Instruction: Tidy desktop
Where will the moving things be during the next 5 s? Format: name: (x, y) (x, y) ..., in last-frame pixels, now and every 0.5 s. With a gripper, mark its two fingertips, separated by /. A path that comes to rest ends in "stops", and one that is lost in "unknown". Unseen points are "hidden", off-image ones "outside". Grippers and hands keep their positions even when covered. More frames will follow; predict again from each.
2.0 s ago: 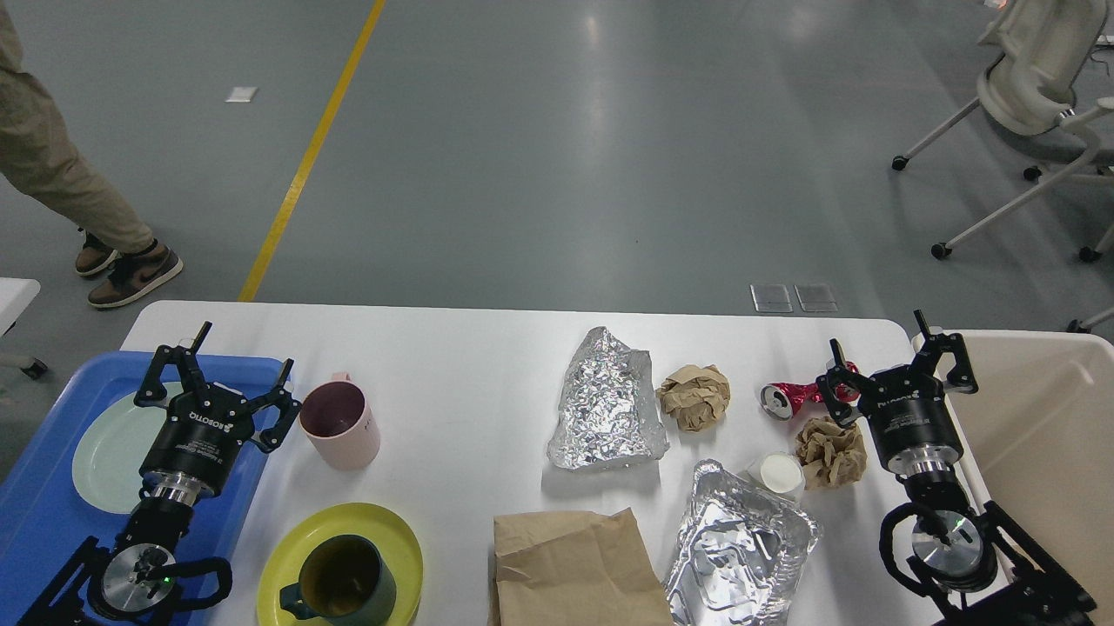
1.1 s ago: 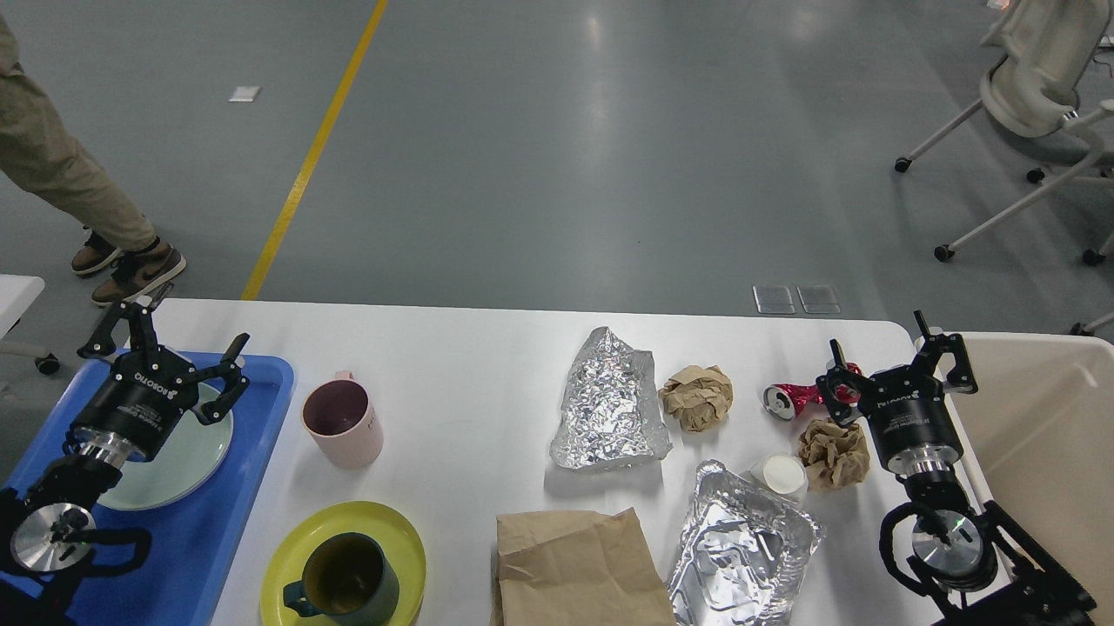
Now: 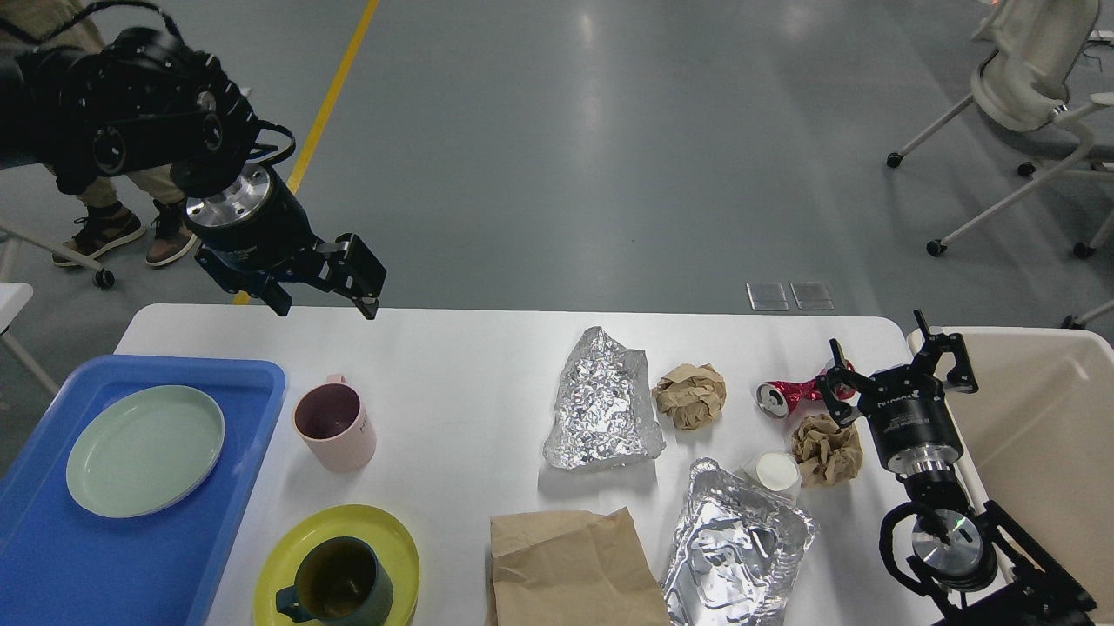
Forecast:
dark teal mug: (339, 584) (343, 583) (343, 583) (343, 583) (343, 583) (344, 582) (349, 581) (359, 579) (349, 575) (335, 565) (314, 509)
robot's left gripper: (366, 311)/(287, 309) (389, 350)/(287, 345) (386, 372)/(275, 366) (380, 429)/(277, 427) (356, 532)/(275, 531) (355, 563)/(282, 554) (379, 573)/(321, 563) (363, 577)/(326, 570) (340, 570)/(335, 569) (314, 568)/(314, 568) (284, 517)/(284, 517)

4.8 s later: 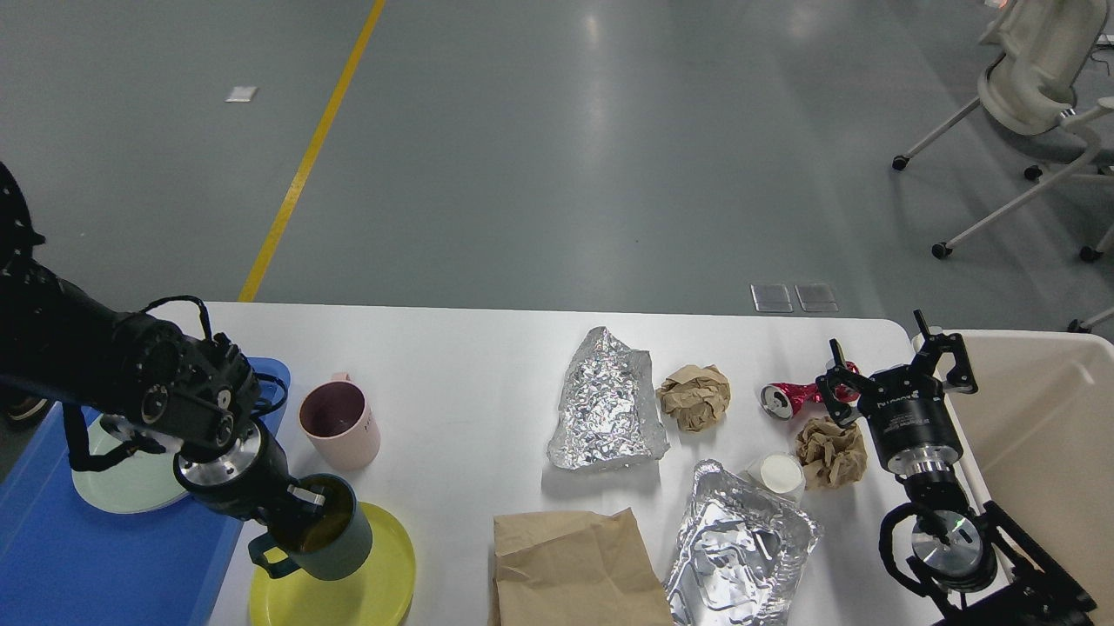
dark teal mug: (320, 529) (302, 466) (271, 425) (118, 442) (23, 500) (2, 533) (2, 541) (5, 544) (17, 543) (29, 543) (11, 563)
robot's left gripper: (295, 534)/(295, 534) (267, 467)/(267, 467) (255, 420)/(255, 420) (120, 433)/(120, 433) outside outside outside outside (3, 573)/outside (28, 543)/outside outside

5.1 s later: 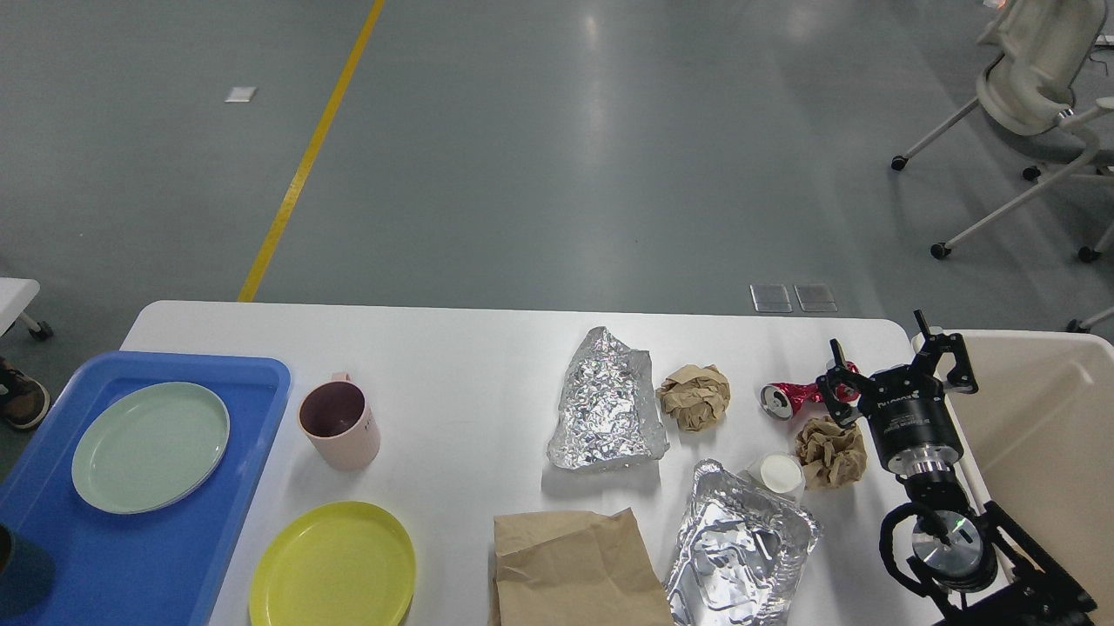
robot's left gripper: outside outside outside (17, 476)/outside (246, 352)/(141, 359) (335, 355)/(230, 366) (346, 338)/(245, 346) (324, 382)/(243, 410) (317, 399)/(252, 434) (346, 411)/(290, 449) (339, 428)/(310, 448)

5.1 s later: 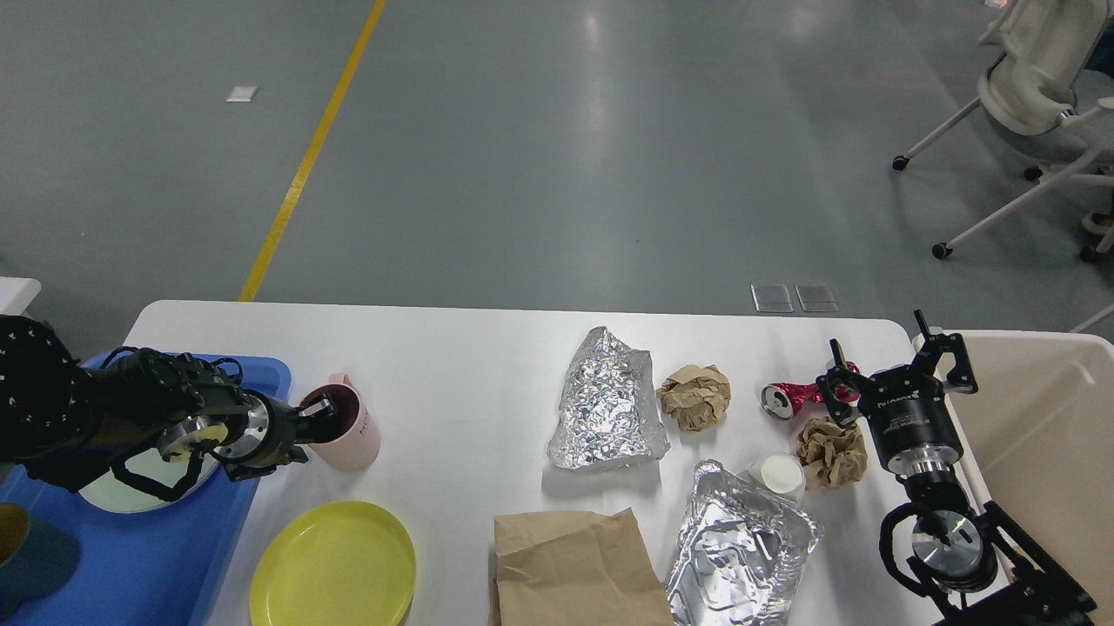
pink mug: (339, 424) (342, 427) (321, 409) (254, 380) (207, 414) (106, 505) (101, 543) (105, 554) (108, 572) stops
robot's left gripper: (332, 437)/(312, 451) (323, 453)/(323, 453) (308, 440)/(308, 440) (224, 401)/(224, 401) (177, 418)/(177, 418) (69, 513)/(69, 513) (60, 570)/(60, 570) (69, 586)/(69, 586) (107, 569)/(27, 605) (94, 560)/(5, 598) (56, 542)/outside

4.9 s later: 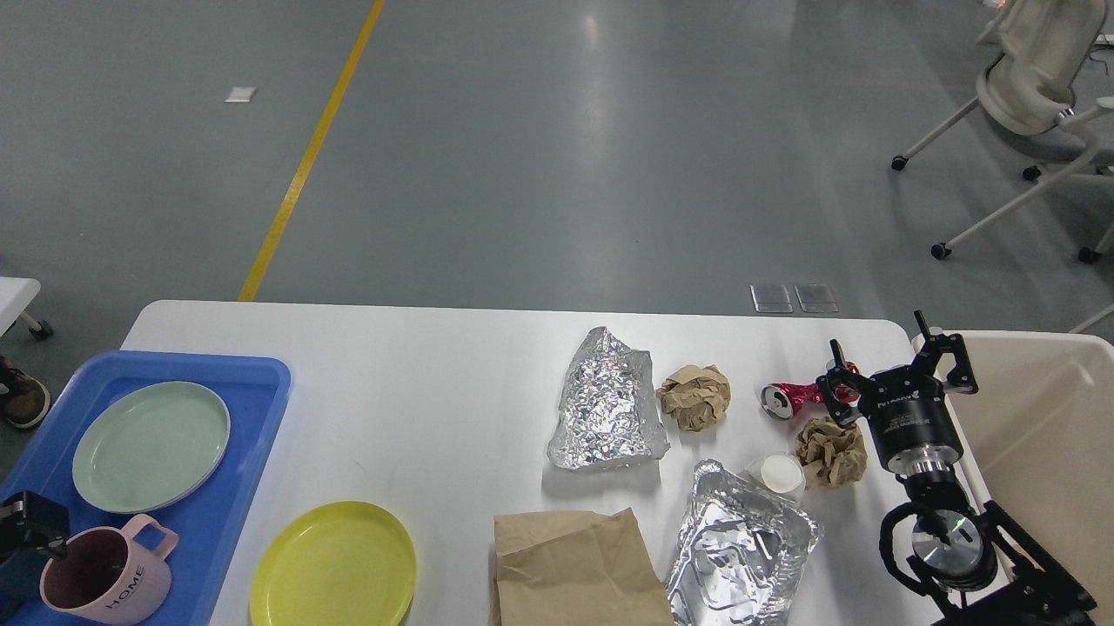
robot's left gripper: (60, 555)/outside (145, 379)/(36, 400) (324, 361)/(222, 378) (329, 378)/(229, 396) (330, 484)/(247, 513) (298, 569)/(223, 609) (296, 594)/outside (288, 605)/outside (279, 619)/outside (270, 624)/outside (264, 624)/(264, 624)

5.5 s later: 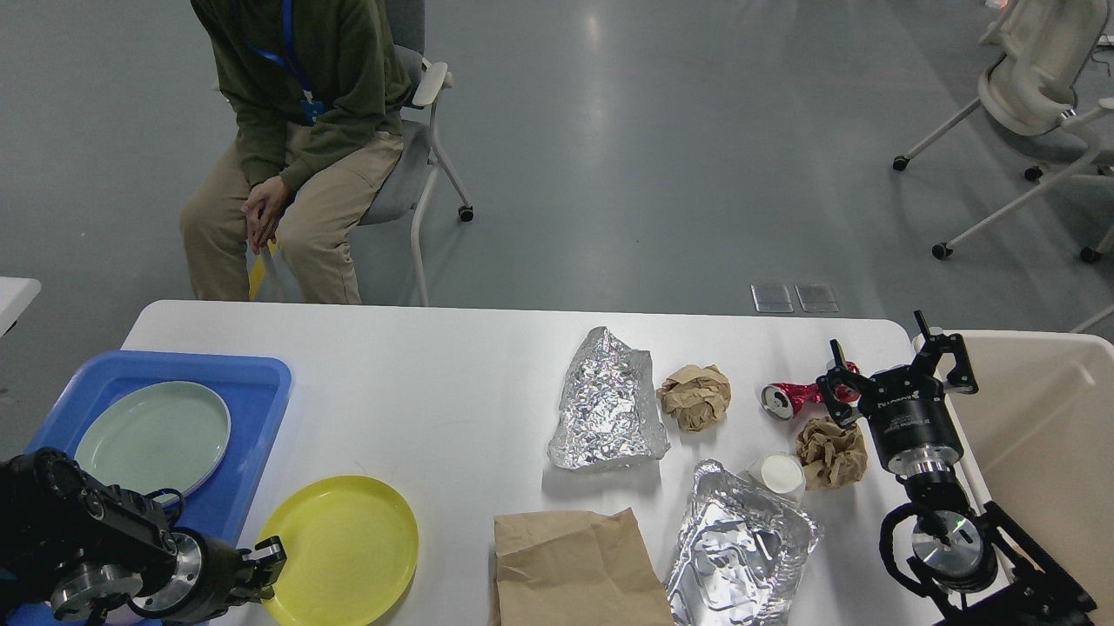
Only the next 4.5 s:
yellow plate: (338, 553) (334, 523) (291, 397) (265, 347) (165, 341) (112, 411) (127, 429) (144, 442) (153, 440) (153, 440)
robot's left gripper: (266, 594)/(266, 594) (266, 579)/(266, 579) (209, 440)/(209, 440) (181, 384)/(181, 384) (67, 394)/(67, 394) (43, 462)/(43, 462) (58, 481)/(58, 481) (102, 454)/(45, 506) (102, 379)/(41, 436) (186, 194)/(208, 266)

